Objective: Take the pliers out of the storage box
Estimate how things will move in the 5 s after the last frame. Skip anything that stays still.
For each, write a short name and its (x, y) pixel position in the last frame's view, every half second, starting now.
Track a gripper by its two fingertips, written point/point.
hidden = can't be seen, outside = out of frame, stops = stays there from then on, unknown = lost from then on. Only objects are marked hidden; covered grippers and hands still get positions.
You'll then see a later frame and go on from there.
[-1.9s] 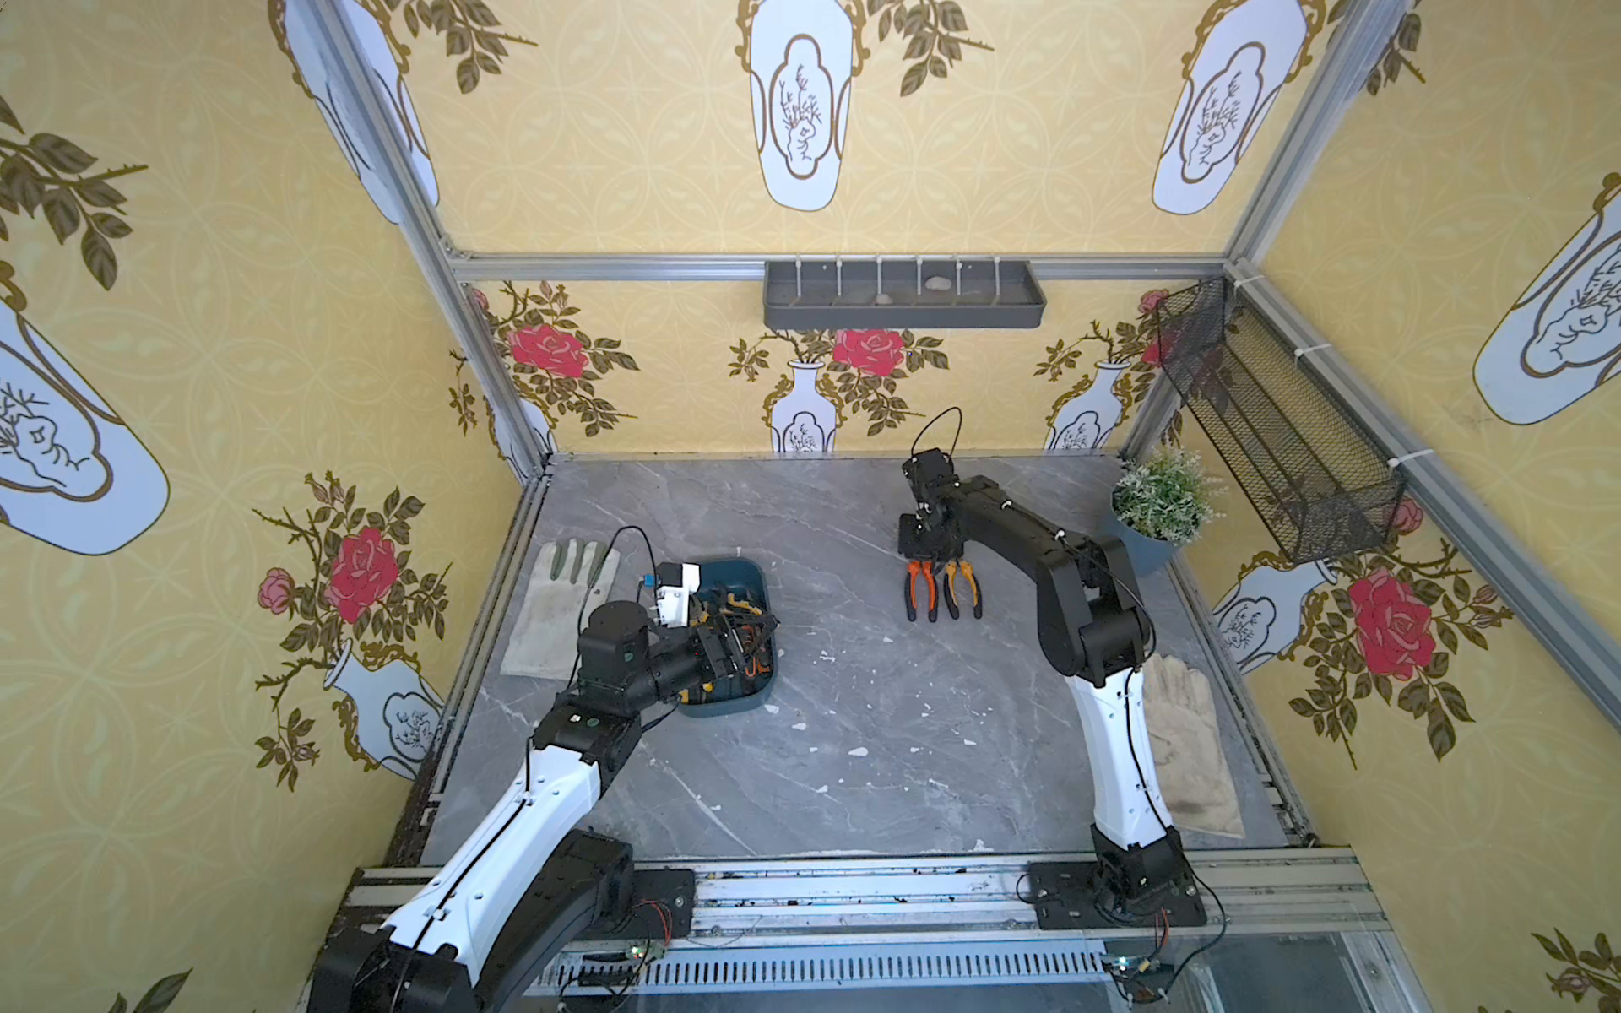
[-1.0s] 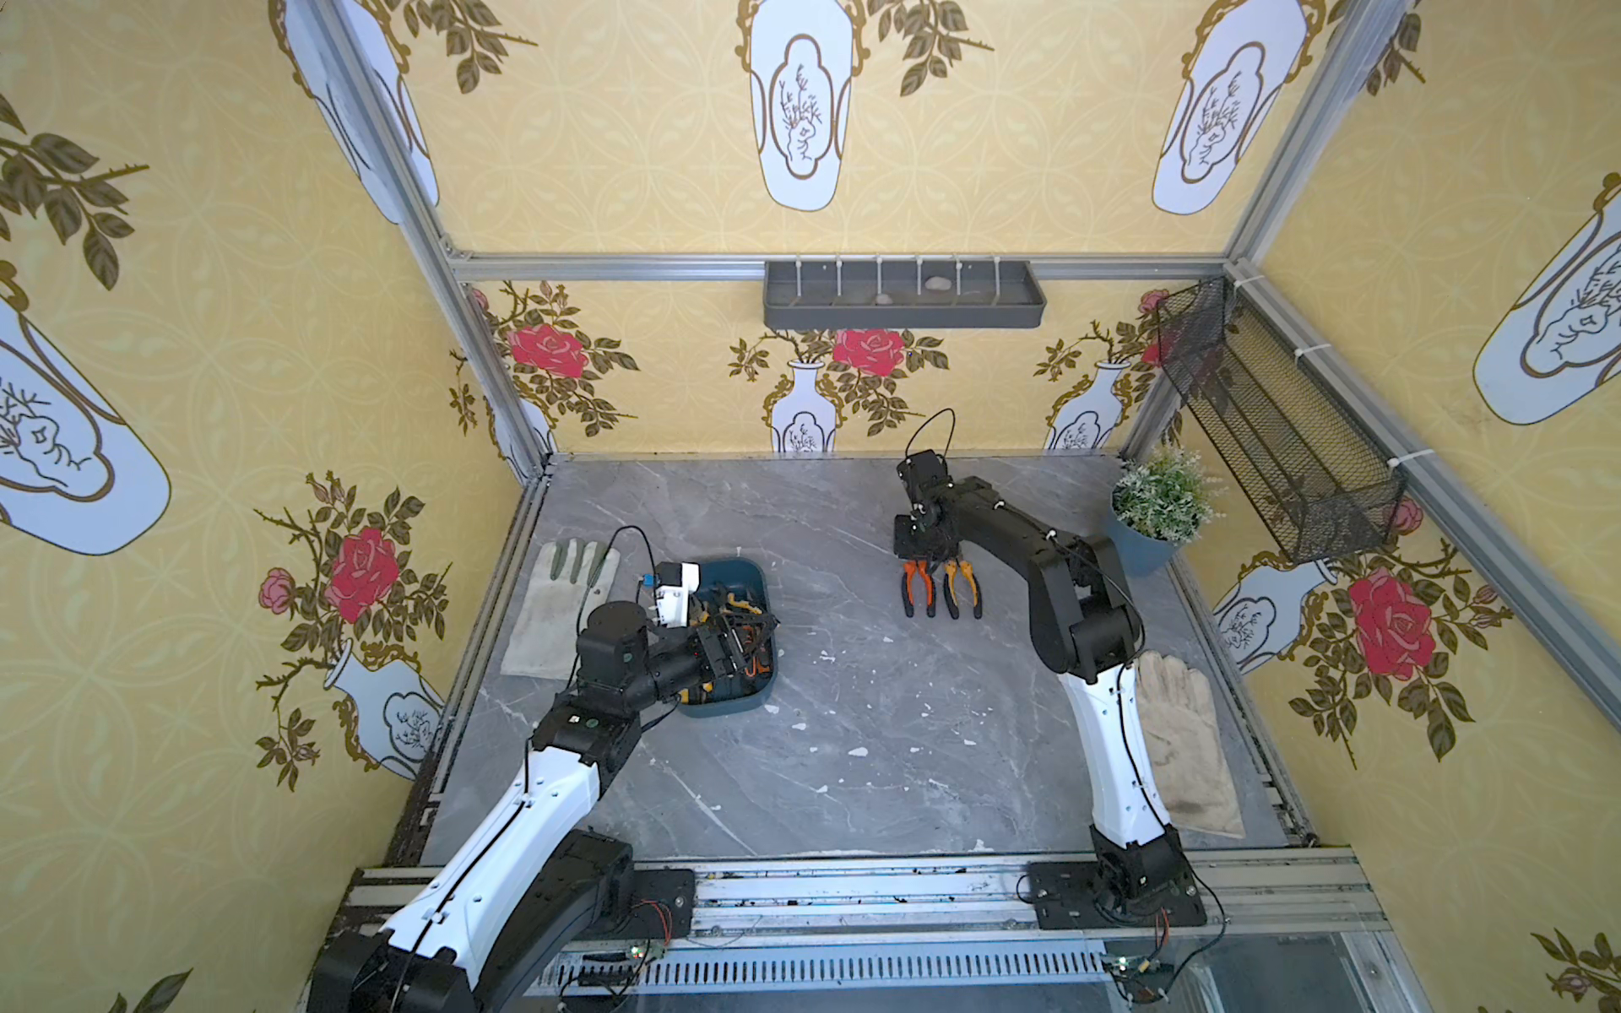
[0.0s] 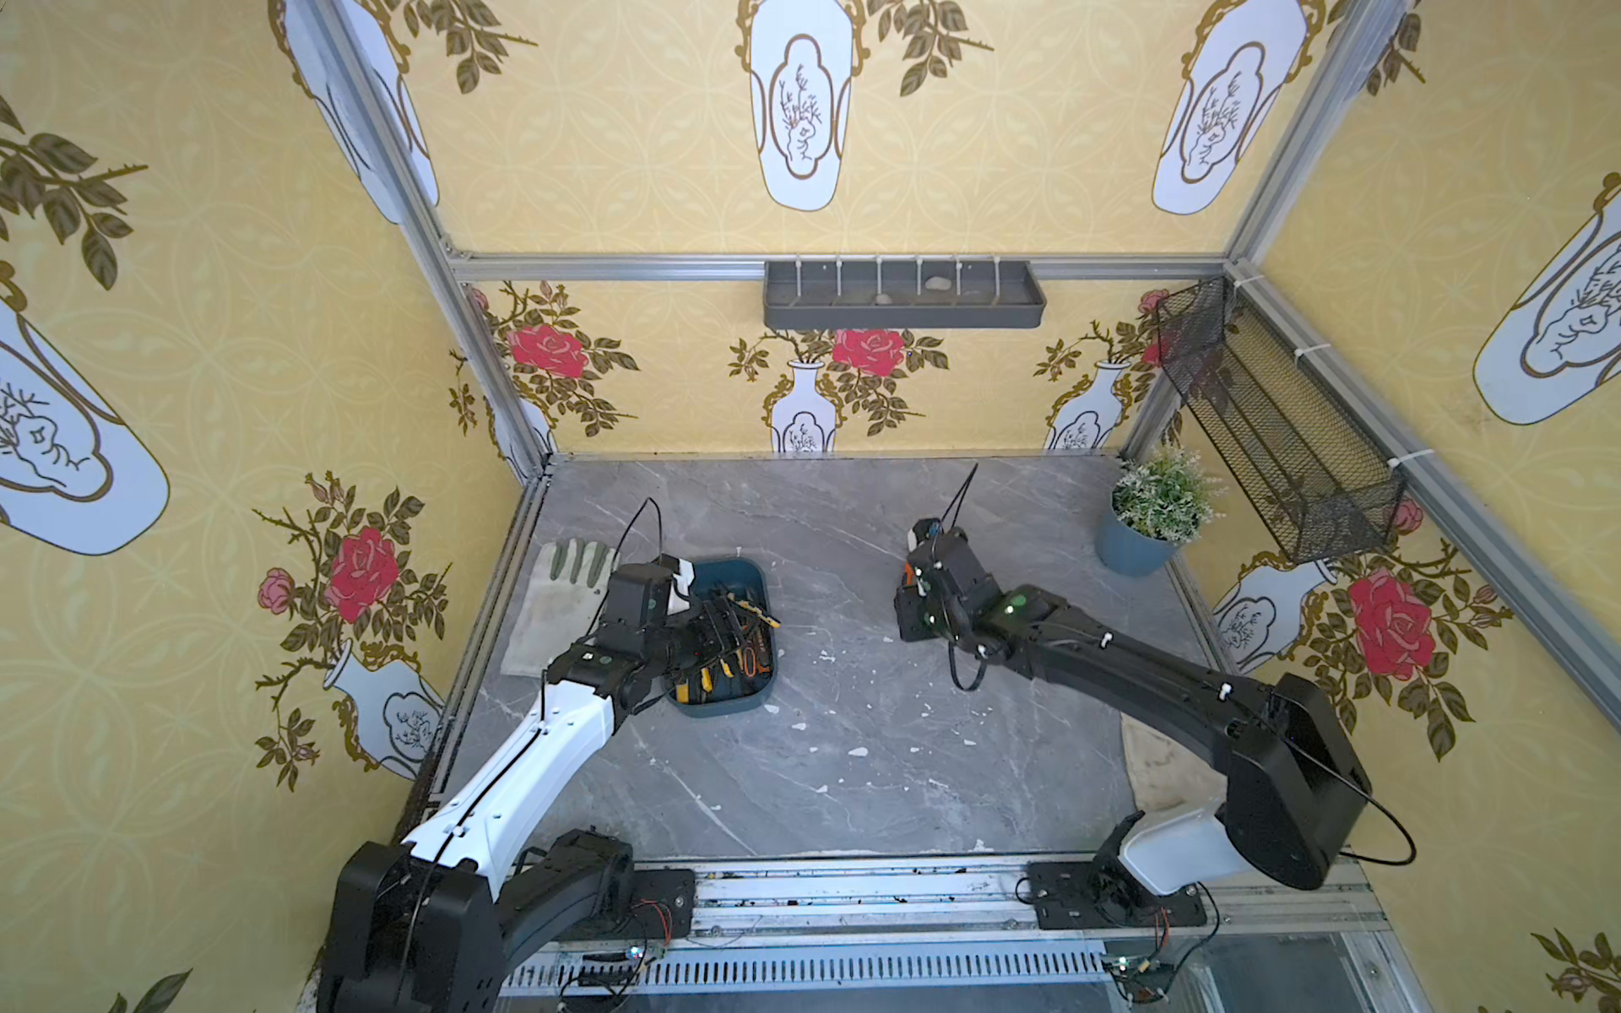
robot's left gripper: (723, 640)/(757, 619) (703, 673)/(740, 650) (694, 682)/(733, 658) (712, 673)/(737, 657) (714, 648)/(740, 635) (737, 642)/(764, 632) (722, 646)/(767, 631) (730, 655)/(756, 644) (737, 640)/(754, 631) (741, 644)/(749, 640) (736, 646)/(740, 644)
robot's right gripper: (896, 603)/(922, 600) (897, 645)/(923, 643) stops

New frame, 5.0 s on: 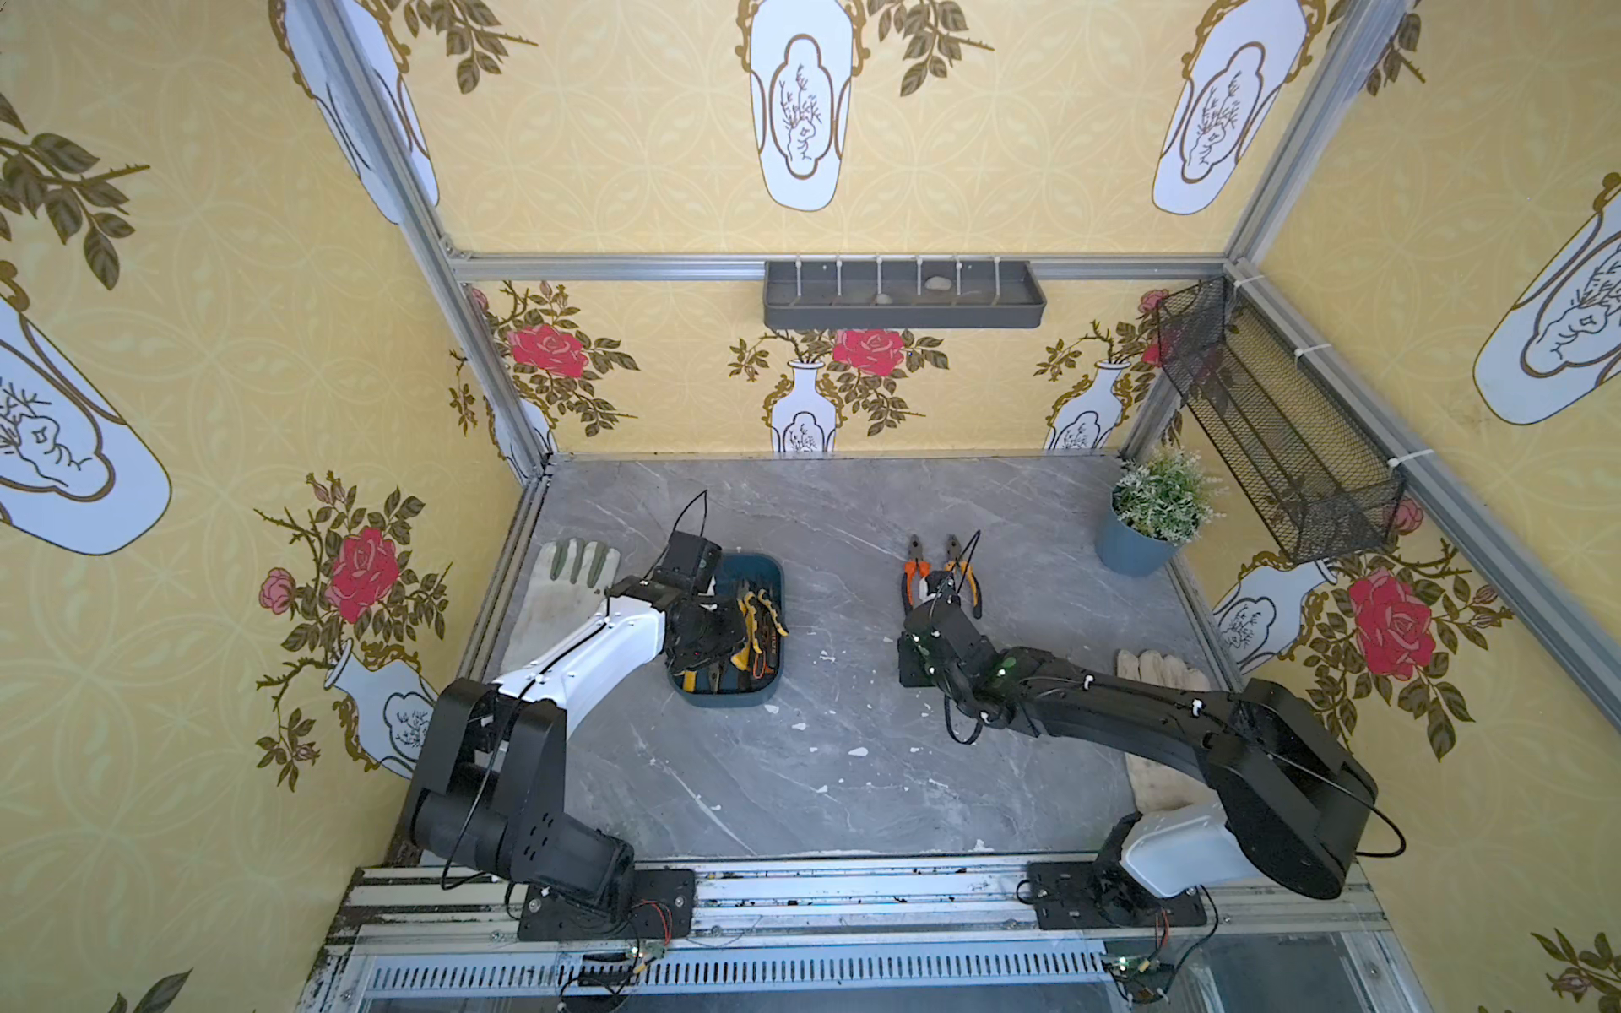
yellow and black pliers: (750, 628) (755, 613) (767, 600) (804, 585) (819, 573) (822, 574) (833, 571) (851, 563) (868, 556) (870, 565) (869, 573)
robot's left gripper: (736, 646)/(740, 644) (733, 645)/(738, 645) (738, 646)/(745, 648) (768, 633)/(774, 636) (775, 624)/(780, 627) (777, 623)/(782, 626) (761, 608)/(808, 632) (721, 610)/(787, 624) (711, 628)/(775, 634) stops
robot's right gripper: (900, 644)/(926, 643) (879, 622)/(906, 621) (845, 569)/(881, 570) (824, 539)/(860, 554) (815, 540)/(839, 557) (819, 555)/(833, 565) (833, 548)/(844, 554) (874, 528)/(886, 530) (866, 510)/(877, 511) (864, 524)/(875, 526) (864, 540)/(877, 542)

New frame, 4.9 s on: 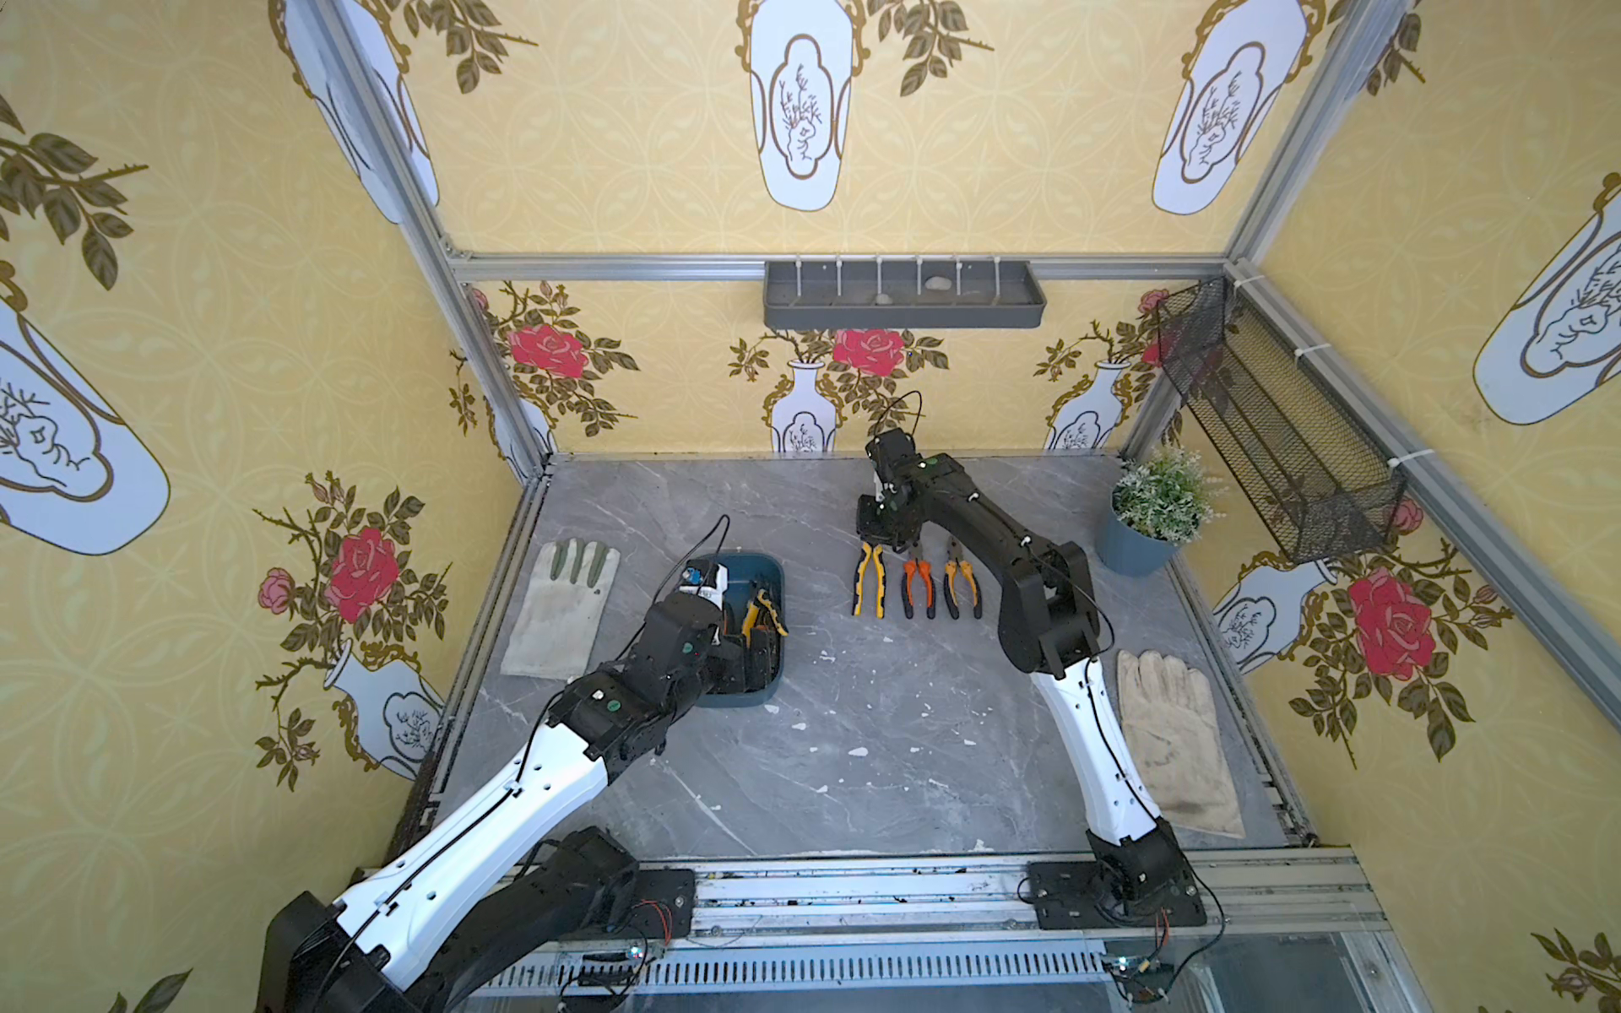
robot's left gripper: (709, 633)/(772, 637) (708, 634)/(772, 638) (708, 634)/(771, 638) (707, 635)/(770, 639) (707, 635)/(771, 639) (708, 636)/(771, 640) (708, 634)/(772, 637) (688, 655)/(741, 654) (659, 662)/(706, 675) (666, 656)/(689, 665) (667, 656)/(681, 662)
robot's right gripper: (863, 536)/(875, 538) (863, 540)/(878, 543) (858, 545)/(877, 548) (858, 548)/(872, 550) (868, 547)/(882, 549) (869, 547)/(883, 548) (865, 506)/(888, 508) (871, 555)/(898, 553) (898, 612)/(925, 612) stops

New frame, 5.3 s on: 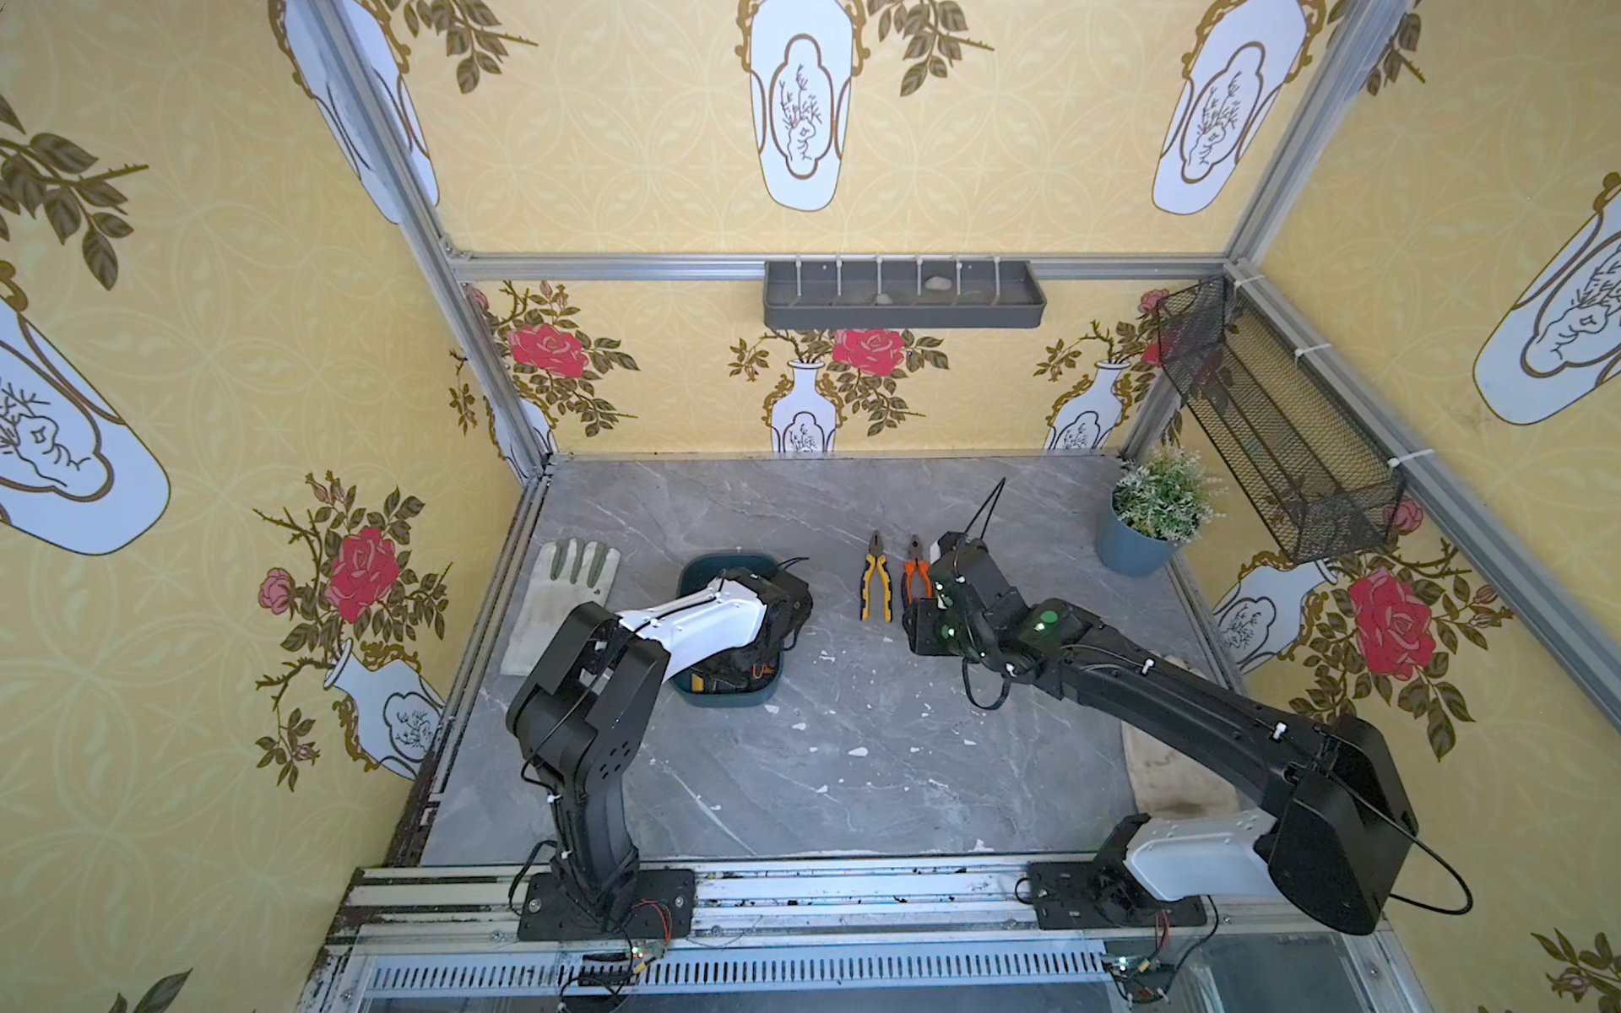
yellow and black pliers: (709, 648) (719, 638) (754, 636) (789, 634) (805, 642) (790, 664) (808, 699) (829, 719) (833, 722) stops
robot's left gripper: (671, 654)/(681, 659) (676, 644)/(681, 646) (682, 641)/(687, 642) (744, 654)/(751, 656) (775, 645)/(781, 648) (750, 665)/(757, 667) (771, 719)/(773, 720) (769, 734)/(779, 737) (789, 776)/(829, 781) (796, 774)/(823, 773) (828, 770)/(830, 770)
robot's right gripper: (903, 620)/(930, 621) (903, 620)/(930, 621) (903, 602)/(935, 604) (816, 529)/(849, 535) (784, 556)/(821, 561) (802, 585)/(839, 590) (789, 601)/(826, 606) (788, 619)/(825, 621) (850, 608)/(886, 615) (870, 610)/(906, 618) (872, 609)/(908, 618)

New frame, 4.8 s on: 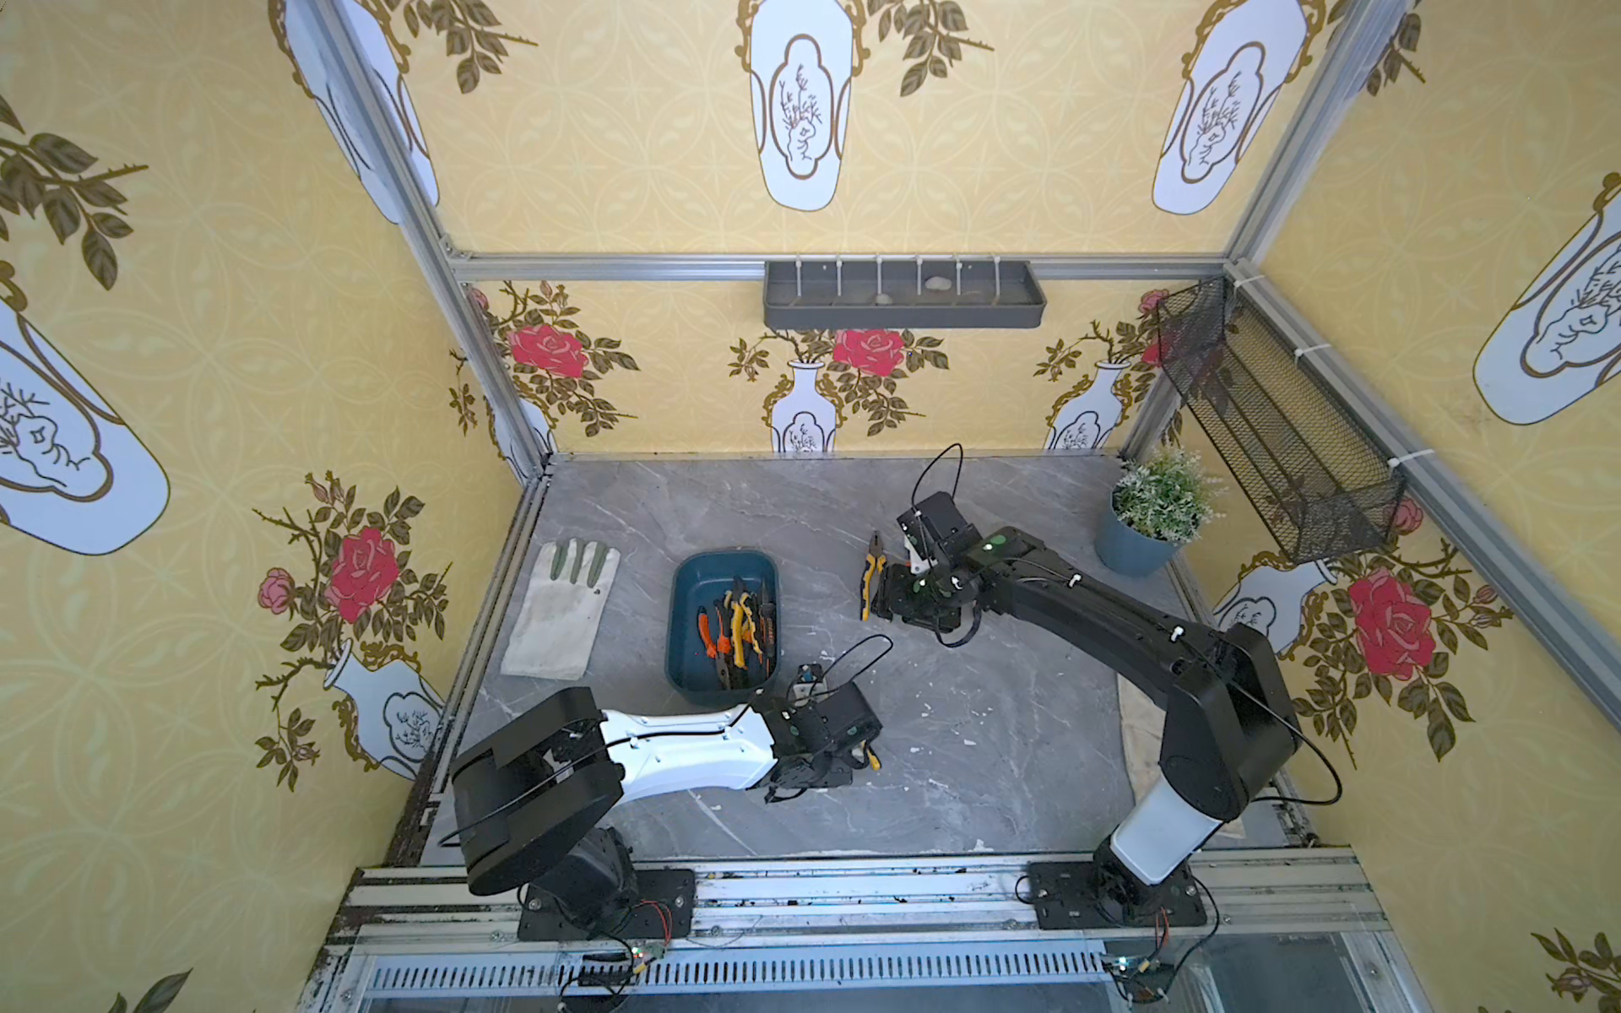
yellow and black pliers: (833, 724) (841, 742) (817, 704) (804, 682) (805, 684) (805, 684) (802, 679) (803, 666) (827, 628) (845, 596) (840, 586)
robot's left gripper: (815, 771)/(827, 771) (822, 775)/(827, 775) (777, 751)/(783, 752) (765, 720)/(771, 722) (768, 710)/(774, 711) (766, 710)/(772, 712) (767, 710)/(773, 711) (743, 695)/(799, 709) (713, 690)/(785, 701) stops
robot's right gripper: (873, 608)/(908, 617) (873, 608)/(908, 617) (864, 604)/(900, 612) (799, 606)/(838, 613) (785, 619)/(820, 626) (792, 629)/(816, 634) (795, 635)/(806, 638) (798, 623)/(811, 625) (855, 568)/(868, 569) (833, 549)/(845, 549) (827, 546)/(838, 546)

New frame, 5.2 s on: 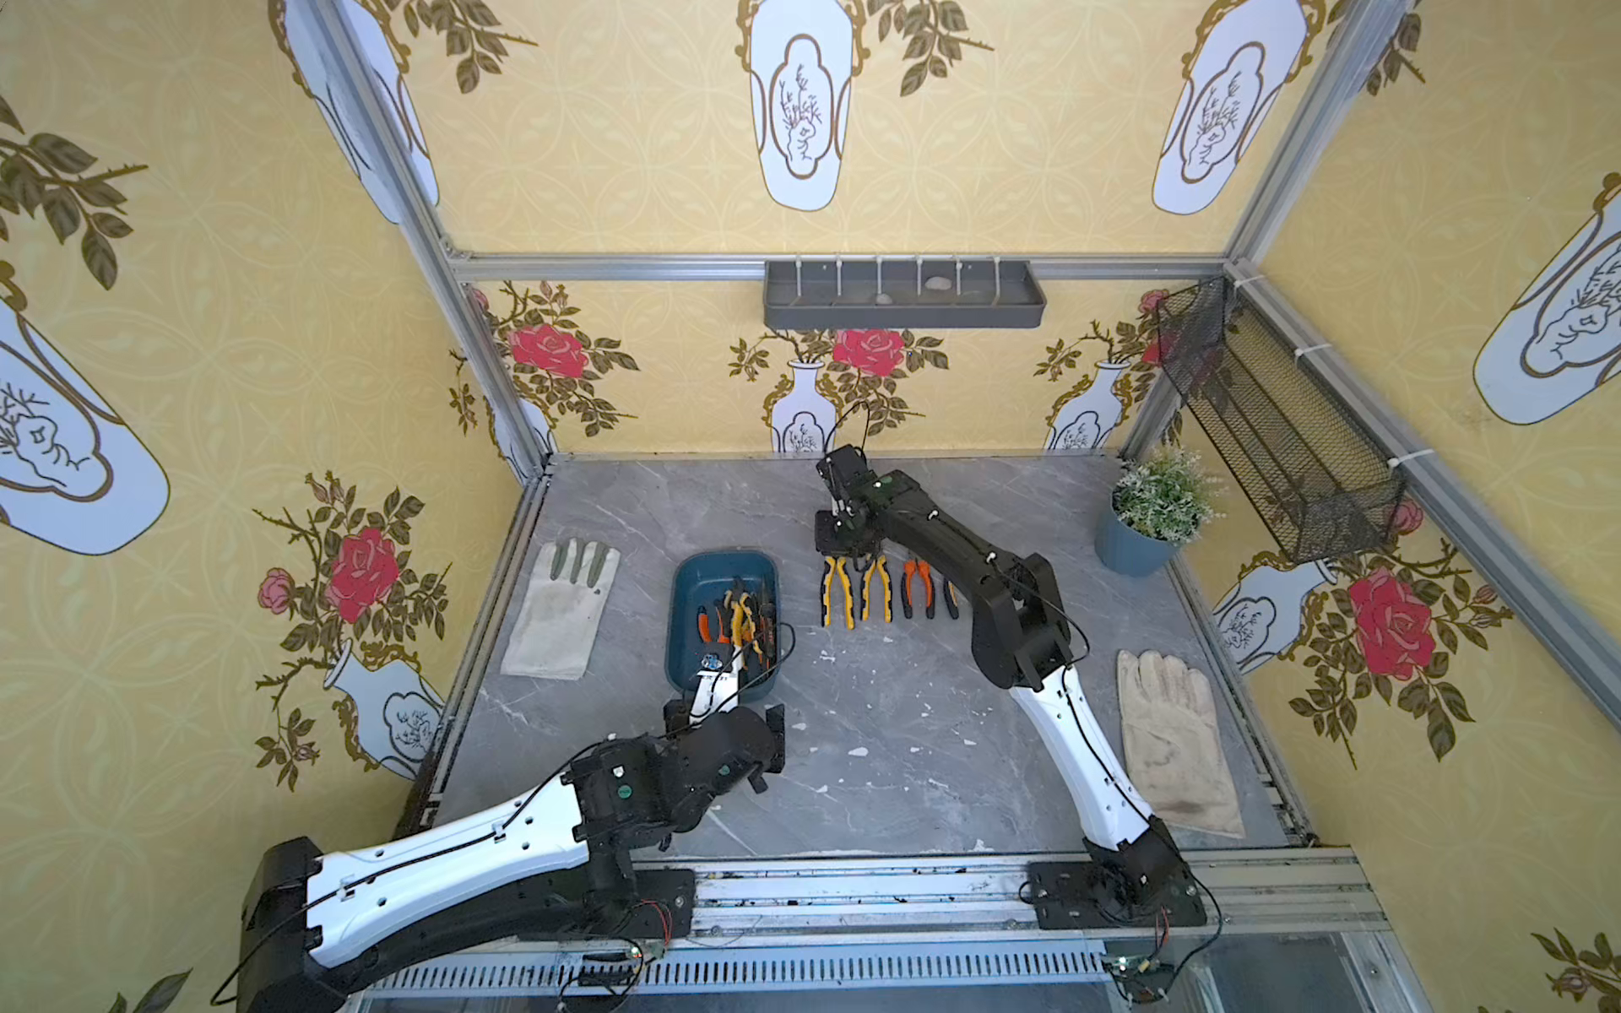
robot's left gripper: (713, 703)/(781, 710) (714, 704)/(782, 711) (712, 705)/(780, 712) (691, 669)/(755, 663) (706, 645)/(751, 634) (729, 656)/(750, 648) (737, 661)/(753, 654) (734, 657)/(739, 655) (715, 647)/(721, 646) stops
robot's right gripper: (827, 545)/(837, 546) (827, 540)/(841, 542) (828, 538)/(843, 540) (845, 471)/(865, 474) (888, 604)/(908, 604) (891, 637)/(911, 639) (890, 644)/(909, 646) stops

